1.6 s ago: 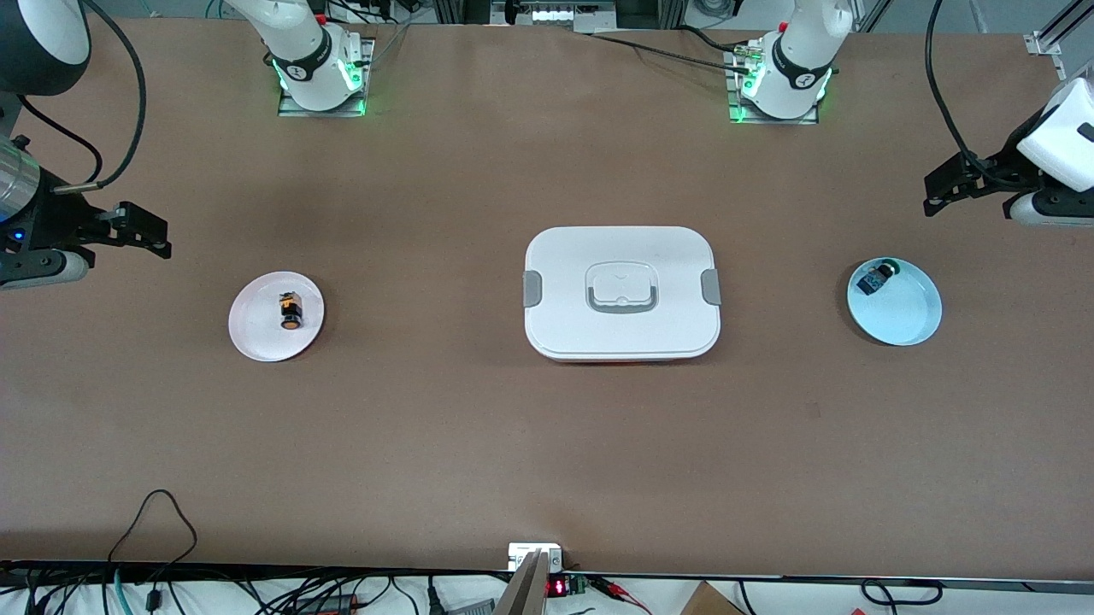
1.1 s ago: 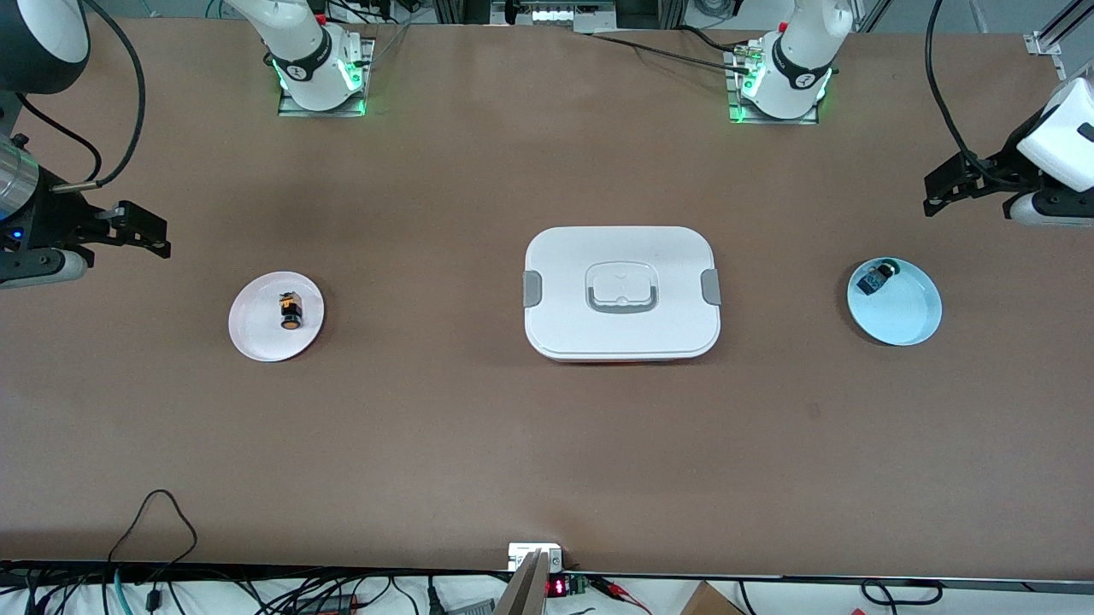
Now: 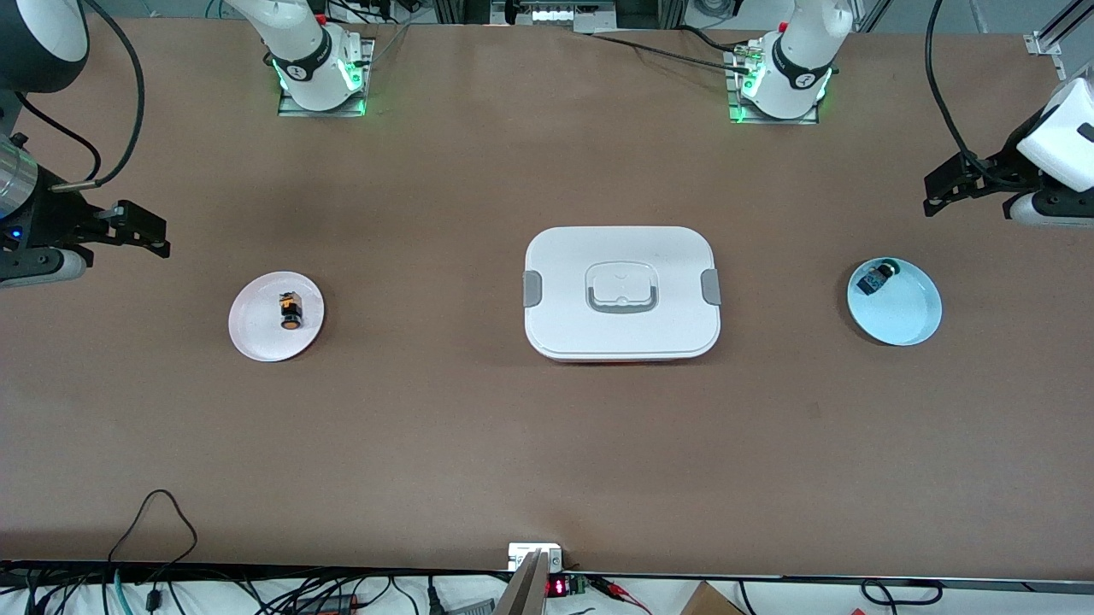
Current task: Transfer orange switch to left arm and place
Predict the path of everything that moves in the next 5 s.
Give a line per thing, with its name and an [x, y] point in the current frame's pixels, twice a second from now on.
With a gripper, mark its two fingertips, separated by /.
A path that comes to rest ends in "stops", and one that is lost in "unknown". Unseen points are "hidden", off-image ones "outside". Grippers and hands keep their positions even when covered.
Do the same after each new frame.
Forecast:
robot's left gripper: [929, 210]/[1002, 213] [929, 210]/[1002, 213] [928, 211]/[1000, 214] [924, 213]/[996, 216] [923, 213]/[995, 216] [921, 215]/[993, 218] [916, 215]/[987, 219] [908, 217]/[979, 222] [904, 221]/[974, 226] [893, 229]/[960, 234] [892, 229]/[959, 235]
robot's right gripper: [95, 260]/[164, 251] [99, 263]/[169, 247] [128, 270]/[179, 224] [195, 307]/[220, 254] [262, 311]/[269, 264] [282, 312]/[279, 269] [288, 321]/[283, 280] [290, 319]/[284, 279] [289, 320]/[283, 280] [293, 321]/[287, 282] [293, 318]/[289, 288]

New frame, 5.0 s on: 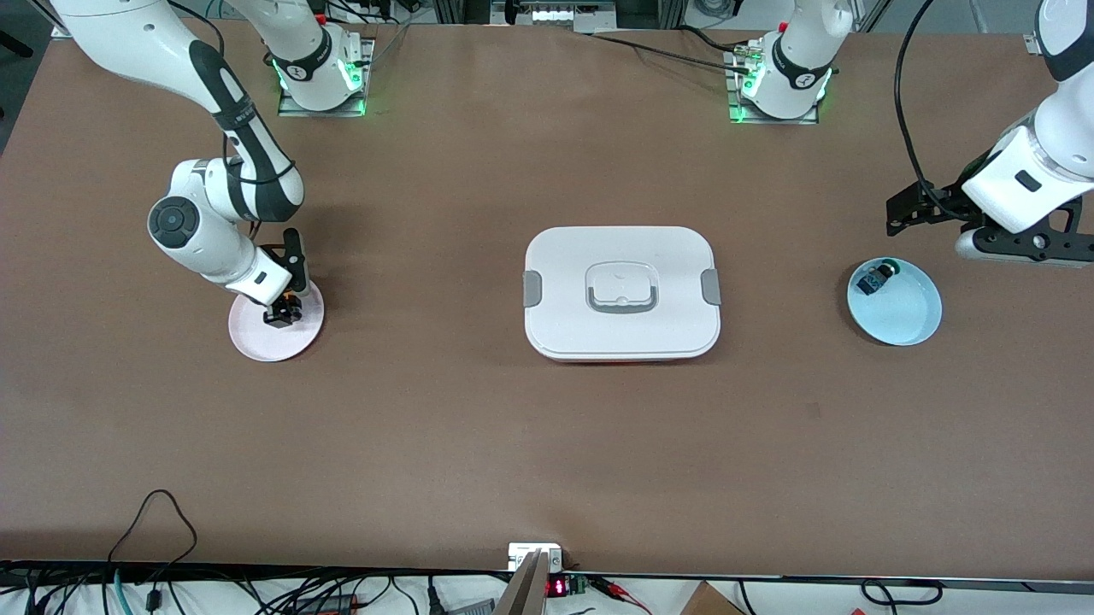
orange and black switch: [291, 309] [291, 309] [335, 279] [420, 253] [506, 227] [582, 205] [586, 207] [586, 208] [587, 209] [589, 210] [635, 221]
robot's left gripper: [892, 229]/[959, 235] [892, 229]/[959, 235] [879, 227]/[943, 235] [812, 211]/[859, 223] [743, 204]/[763, 211] [635, 209]/[646, 208] [605, 194]/[609, 196] [586, 194]/[585, 196] [582, 196]/[580, 197] [583, 197]/[582, 198] [595, 200]/[596, 203]
robot's right gripper: [293, 318]/[289, 288] [290, 318]/[287, 287] [336, 297]/[336, 261] [448, 263]/[454, 222] [529, 240]/[540, 196] [579, 229]/[593, 182] [582, 230]/[597, 184] [582, 231]/[597, 184] [582, 232]/[597, 185] [576, 238]/[595, 180] [478, 284]/[505, 221]

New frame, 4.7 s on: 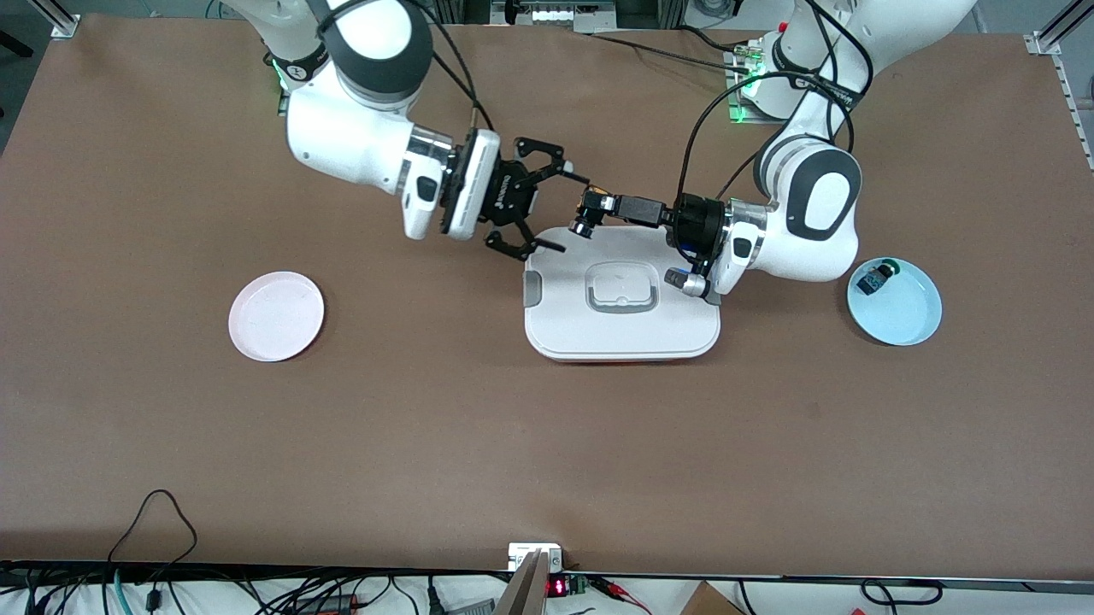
orange and black switch: [590, 210] [655, 225] [721, 241] [803, 258] [879, 292] [925, 316] [912, 316] [900, 316] stops
robot's left gripper: [584, 198]/[583, 199] [616, 205]/[618, 210] [697, 221]/[706, 229] [798, 244]/[811, 257] [894, 278]/[904, 296] [942, 307]/[946, 325] [915, 310]/[918, 326] [905, 309]/[907, 325] [913, 294]/[917, 336] [941, 259]/[956, 311] [906, 221]/[951, 264]
robot's right gripper: [564, 246]/[586, 184] [422, 295]/[447, 234] [244, 293]/[276, 247] [122, 241]/[182, 219] [134, 225]/[197, 215] [136, 224]/[201, 215] [131, 225]/[197, 217] [131, 232]/[198, 224] stops

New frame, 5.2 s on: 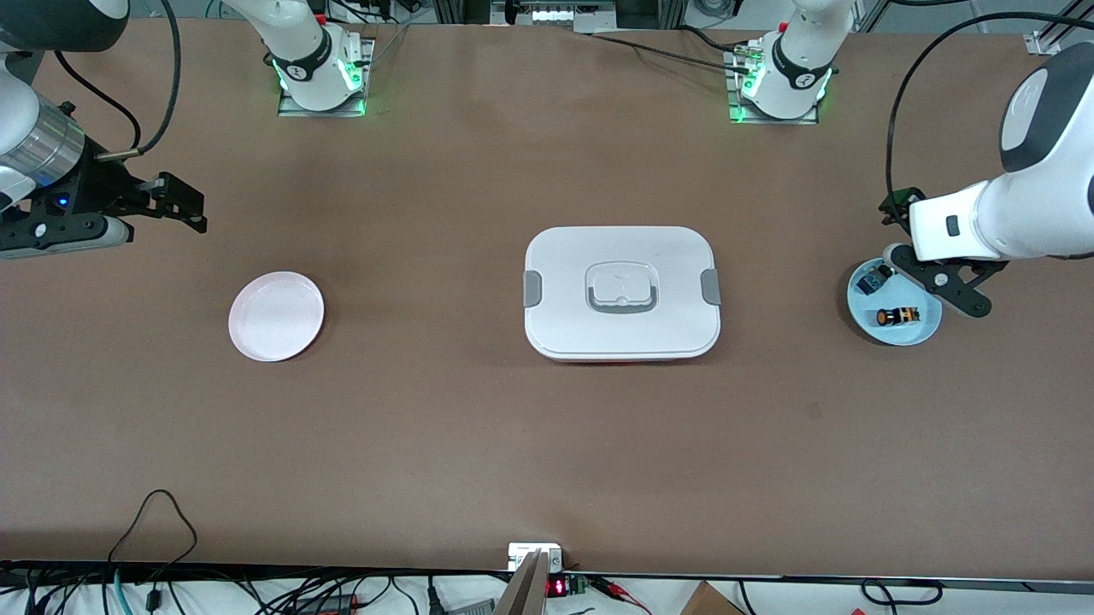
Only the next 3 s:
robot's left gripper: [888, 219]/[942, 254] [872, 233]/[933, 259] [896, 243]/[966, 250] [906, 207]/[974, 213] [907, 222]/[974, 229] [908, 229]/[975, 235] [907, 242]/[975, 249]

